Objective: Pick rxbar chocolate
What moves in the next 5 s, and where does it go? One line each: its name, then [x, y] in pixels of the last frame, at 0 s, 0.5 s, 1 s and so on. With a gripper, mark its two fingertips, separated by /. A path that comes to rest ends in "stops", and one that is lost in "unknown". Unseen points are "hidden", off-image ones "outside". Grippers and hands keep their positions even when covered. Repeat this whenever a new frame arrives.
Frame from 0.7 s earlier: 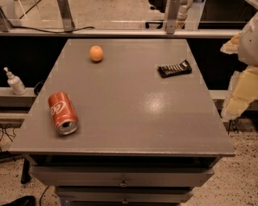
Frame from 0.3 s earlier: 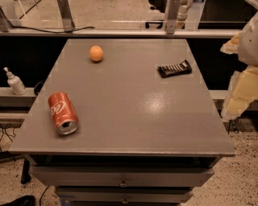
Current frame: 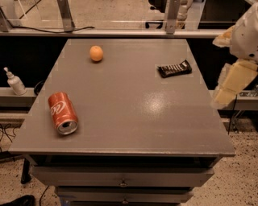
black chocolate rxbar: [175, 70] [175, 70] [175, 70] [175, 70] [176, 68] [179, 67] [182, 65] stops
robot gripper: [216, 106]/[214, 42] [191, 83]/[195, 32] [177, 75]/[185, 34] [168, 74]/[180, 42] [169, 72]/[178, 49] [173, 69]/[177, 56] [177, 66]/[176, 62] [180, 66]/[179, 63] [182, 63]/[180, 60] [183, 56]/[180, 52] [180, 54]/[178, 49]

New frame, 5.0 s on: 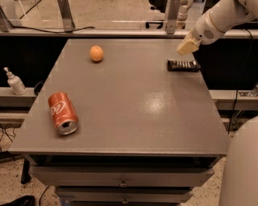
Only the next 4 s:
black chocolate rxbar: [183, 66] [183, 66] [183, 66] [183, 66] [183, 66] [183, 68] [183, 70] [184, 66] [178, 49]
robot gripper: [180, 54]/[178, 49] [177, 63]/[179, 52] [174, 71]/[182, 49] [172, 77]/[183, 47] [170, 79]/[179, 54] [170, 78]/[175, 60] [171, 75]/[174, 64] [171, 69]/[173, 60] [166, 52]/[167, 42]

